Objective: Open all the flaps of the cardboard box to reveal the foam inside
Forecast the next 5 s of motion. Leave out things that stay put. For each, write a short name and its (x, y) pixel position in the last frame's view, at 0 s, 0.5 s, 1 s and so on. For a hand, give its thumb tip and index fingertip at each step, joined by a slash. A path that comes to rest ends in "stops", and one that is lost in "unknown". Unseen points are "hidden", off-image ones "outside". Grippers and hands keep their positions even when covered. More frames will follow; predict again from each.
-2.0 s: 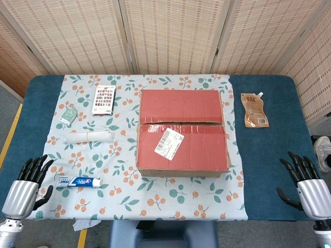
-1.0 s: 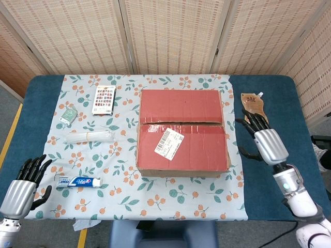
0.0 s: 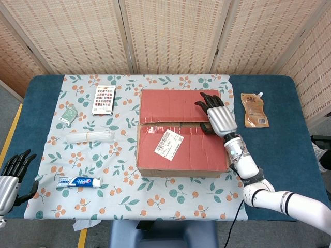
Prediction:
red-topped cardboard box: (183, 133) (183, 133) (183, 133) (182, 123) (182, 121) (182, 124) (183, 133) stops
left robot hand: (37, 181)/(36, 155) (36, 181)/(34, 154) (36, 179)/(35, 152) (34, 175)/(32, 149) (35, 174)/(33, 148) (35, 174)/(33, 148) (36, 175)/(34, 148) (38, 174)/(36, 149) stops
right robot hand: (201, 124)/(195, 103) (201, 117)/(192, 89) (196, 90)/(192, 64) (203, 72)/(202, 45) (208, 67)/(208, 40) (213, 68)/(212, 40) (214, 85)/(212, 57) (220, 110)/(218, 84) (224, 125)/(222, 111) (217, 130)/(214, 125) (217, 135)/(215, 125)

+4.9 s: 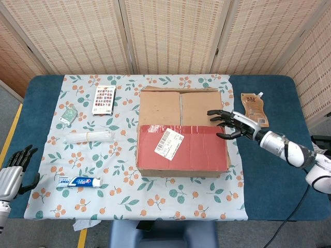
red-topped cardboard box: (183, 133) (183, 133) (183, 133) (183, 143) stops
left robot hand: (39, 174)/(37, 148) (41, 174)/(40, 149) (45, 175)/(46, 150) (46, 175)/(47, 151) (48, 176)/(49, 152) (47, 177)/(48, 152) (44, 178)/(45, 153) (43, 177)/(43, 152) (42, 176)/(42, 151) stops
right robot hand: (217, 134)/(216, 126) (219, 140)/(210, 122) (229, 160)/(213, 134) (240, 188)/(231, 170) (244, 200)/(238, 179) (233, 172)/(223, 157) (198, 144)/(205, 141) (184, 144)/(197, 137) (173, 146)/(187, 135) (168, 148)/(180, 135) (172, 148)/(183, 136)

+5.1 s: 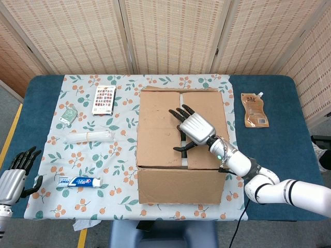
red-topped cardboard box: (183, 145) (183, 145) (184, 145) (194, 146) (187, 147) stops
left robot hand: (41, 176)/(41, 150) (43, 176)/(43, 151) (48, 178)/(50, 153) (52, 179)/(55, 154) (54, 177)/(56, 153) (72, 168)/(84, 150) (108, 157)/(123, 153) (147, 142)/(157, 142) (171, 136)/(178, 137) (182, 139)/(190, 139) (182, 138)/(188, 138)
right robot hand: (173, 148)/(184, 136) (179, 144)/(191, 131) (198, 141)/(210, 126) (226, 145)/(241, 133) (254, 153)/(265, 135) (279, 173)/(287, 150) (296, 181)/(308, 159) (318, 182)/(330, 160) (326, 190)/(330, 165) stops

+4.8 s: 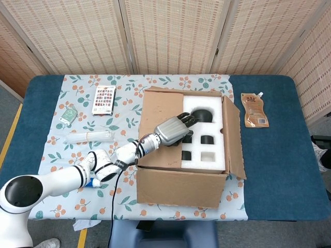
red-topped cardboard box: (187, 147) (187, 147) (187, 147) (187, 147) (187, 146) (186, 145) (186, 145) (185, 145) (179, 143) (180, 146) (181, 146)
left robot hand: (183, 138)/(189, 138) (180, 138)/(186, 137) (180, 138)/(185, 136) (178, 135)/(183, 133) (172, 128)/(178, 125) (164, 118)/(170, 113) (156, 109)/(162, 102) (138, 101)/(145, 91) (115, 96)/(122, 84) (99, 93)/(106, 79) (88, 122)/(99, 102)
right robot hand: (327, 190)/(330, 165) outside outside outside outside outside (325, 178)/(330, 158) (324, 177)/(330, 157) (321, 176)/(330, 156) (320, 176)/(330, 155) (318, 172)/(330, 152)

